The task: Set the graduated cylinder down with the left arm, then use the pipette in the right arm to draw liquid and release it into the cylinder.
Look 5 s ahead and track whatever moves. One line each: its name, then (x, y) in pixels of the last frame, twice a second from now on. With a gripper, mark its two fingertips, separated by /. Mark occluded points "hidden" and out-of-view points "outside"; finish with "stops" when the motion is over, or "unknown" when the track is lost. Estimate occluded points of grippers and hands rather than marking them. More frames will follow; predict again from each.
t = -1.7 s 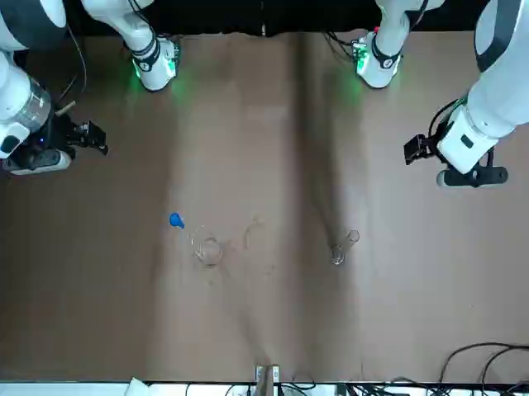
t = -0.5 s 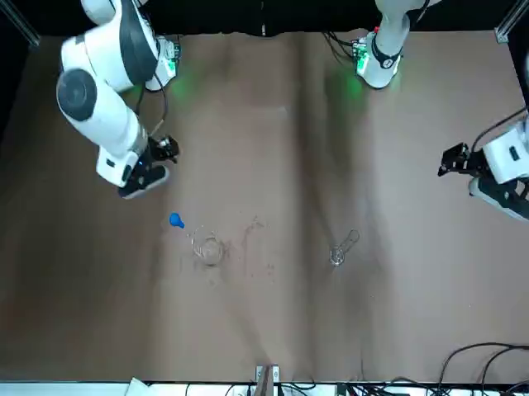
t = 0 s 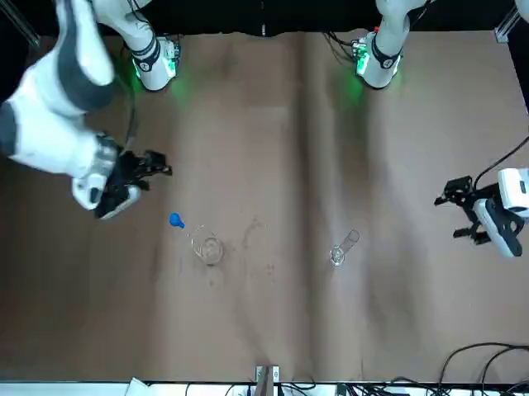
clear glass graduated cylinder: (344, 248) (344, 248) (344, 248) (344, 248) (344, 248) (344, 248) (343, 247) (343, 247) (327, 245) (303, 242) (291, 241)
left gripper: (171, 174)/(170, 167) (172, 196)/(172, 190) (173, 216)/(174, 209) (179, 220)/(180, 213) stops
right gripper: (436, 202)/(454, 235) (406, 219)/(416, 253) (377, 234)/(381, 269) (358, 234)/(362, 268) (346, 232)/(349, 265) (340, 233)/(341, 261) (337, 238)/(339, 256) (337, 241)/(339, 254) (323, 238)/(323, 251) (302, 233)/(299, 247) (286, 229)/(283, 243)

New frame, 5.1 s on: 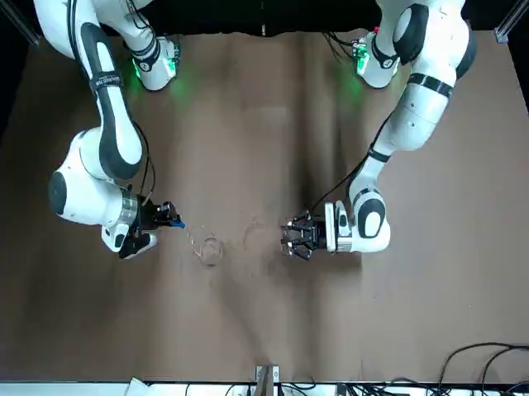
glass pipette with blue bulb: (191, 233) (190, 233) (190, 233) (189, 233) (185, 229) (181, 222) (182, 215) (189, 209) (201, 196) (217, 189) (227, 187)
left gripper: (178, 224)/(179, 216) (176, 224)/(178, 217) (175, 225)/(176, 217) (173, 225)/(175, 218) (169, 222)/(171, 214) (163, 214)/(164, 206) (161, 207)/(163, 199) (167, 200)/(169, 193) (183, 187)/(185, 179) (196, 179)/(198, 170) (201, 176)/(204, 167)
right gripper: (283, 228)/(281, 242) (285, 226)/(284, 246) (287, 224)/(287, 251) (296, 221)/(295, 255) (325, 223)/(324, 259) (346, 227)/(352, 260) (372, 216)/(378, 237) (400, 191)/(401, 197) (411, 162)/(413, 168) (415, 135)/(417, 141) (417, 123)/(419, 130)

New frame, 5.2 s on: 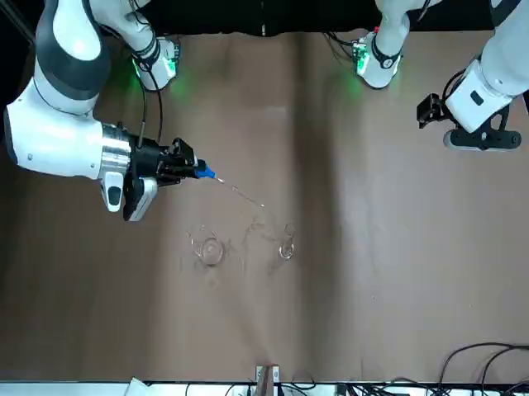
glass pipette with blue bulb: (229, 186) (241, 190) (251, 196) (257, 203) stops
left gripper: (203, 175)/(205, 166) (214, 176)/(217, 166) (225, 180)/(228, 171) (232, 188)/(236, 178) stops
right gripper: (418, 121)/(420, 128) (428, 124)/(429, 130) (439, 126)/(441, 132) (445, 125)/(446, 131) (444, 120)/(446, 126) (443, 115)/(444, 121) stops

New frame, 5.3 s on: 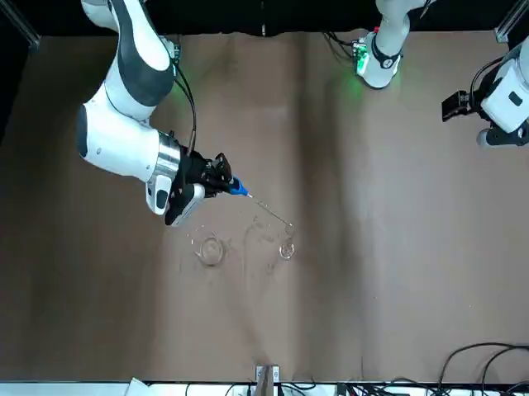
glass pipette with blue bulb: (260, 204) (260, 204) (259, 204) (259, 204) (258, 203) (258, 203) (259, 199) (256, 201) (252, 203) (244, 208) (220, 224)
left gripper: (234, 190)/(237, 182) (234, 190)/(237, 182) (234, 190)/(237, 183) (233, 191)/(236, 183) (231, 191)/(235, 184) (231, 191)/(234, 184) (231, 191)/(234, 184) (228, 192)/(231, 186) (224, 195)/(227, 187) (216, 199)/(220, 192) (195, 214)/(198, 207)
right gripper: (442, 116)/(443, 121) (441, 117)/(442, 123) (440, 120)/(441, 126) (441, 126)/(442, 132) (442, 141)/(444, 148) (439, 143)/(442, 149) (435, 151)/(438, 158) (436, 154)/(438, 161) stops

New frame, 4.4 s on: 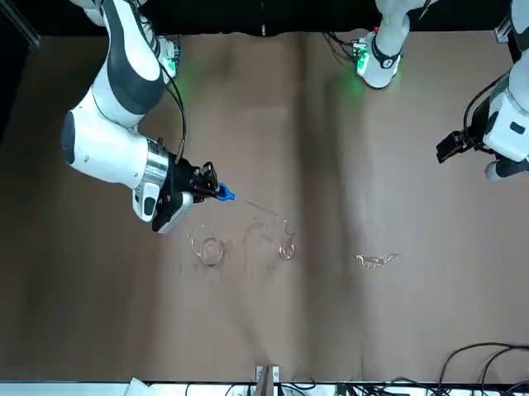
glass pipette with blue bulb: (249, 205) (225, 221) (203, 232) (186, 235) (178, 233) (179, 231) (182, 231) (186, 232) (190, 232) stops
left gripper: (221, 196)/(224, 189) (199, 211)/(202, 204) (179, 222)/(182, 215) (162, 226)/(164, 218) (153, 223)/(155, 216) (154, 221)/(156, 214) (151, 212)/(152, 205) (146, 200)/(145, 192) (140, 187)/(138, 179) (124, 169)/(122, 161) (108, 156)/(107, 149)

